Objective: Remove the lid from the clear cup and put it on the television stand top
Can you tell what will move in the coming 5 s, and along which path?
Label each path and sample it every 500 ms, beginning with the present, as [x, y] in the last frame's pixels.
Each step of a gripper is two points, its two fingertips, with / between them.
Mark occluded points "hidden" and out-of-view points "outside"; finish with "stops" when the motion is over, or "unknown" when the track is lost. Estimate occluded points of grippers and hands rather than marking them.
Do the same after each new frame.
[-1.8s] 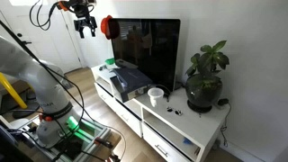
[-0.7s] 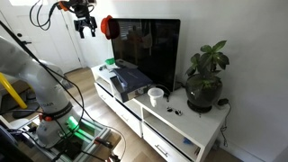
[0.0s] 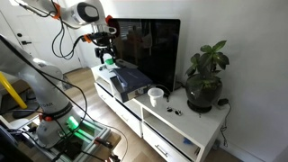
gripper: [115, 63]/[104, 64] [114, 68]/[104, 68] [121, 70]/[112, 70] [137, 82]/[130, 81] [146, 88]/[138, 87] [150, 92]/[143, 92] [152, 92]/[145, 92] [152, 92]/[149, 92] [153, 90]/[152, 90] [153, 88]/[153, 88] [153, 87]/[153, 87]

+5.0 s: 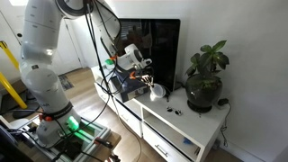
clear round lid: [158, 90] [157, 89] [159, 86] [158, 86] [161, 91] [165, 96] [169, 102] [175, 110] [182, 119] [186, 124] [186, 125]
clear plastic cup: [157, 93] [155, 93] [157, 94] [164, 97] stops
gripper: [153, 87]/[153, 87] [154, 85]/[152, 85] [154, 84]/[153, 84] [153, 83]/[152, 83] [156, 86]/[156, 86] [164, 97]/[164, 97] [164, 98]/[164, 98] [174, 114]/[174, 114] [181, 116]/[180, 115] [185, 115]/[182, 114] [190, 110]/[182, 109]

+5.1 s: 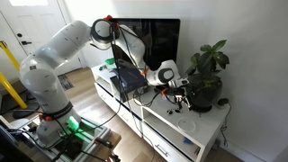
gripper: [190, 110]/[182, 108] [187, 104]/[177, 103] [179, 99]/[168, 96] [174, 97]/[164, 93] [176, 97]/[165, 93] [176, 96]/[166, 92] [172, 96]/[168, 94] [170, 93]/[170, 93] [171, 91]/[170, 90] [169, 88]/[169, 88] [166, 86]/[166, 86]

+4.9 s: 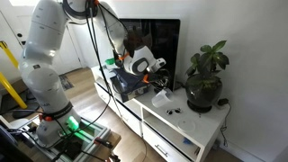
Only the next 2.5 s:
gripper: [167, 86]/[166, 86] [163, 84]/[162, 84] [160, 88]/[160, 88] [162, 87]/[162, 88] [163, 87]/[160, 89] [168, 85]/[161, 87]

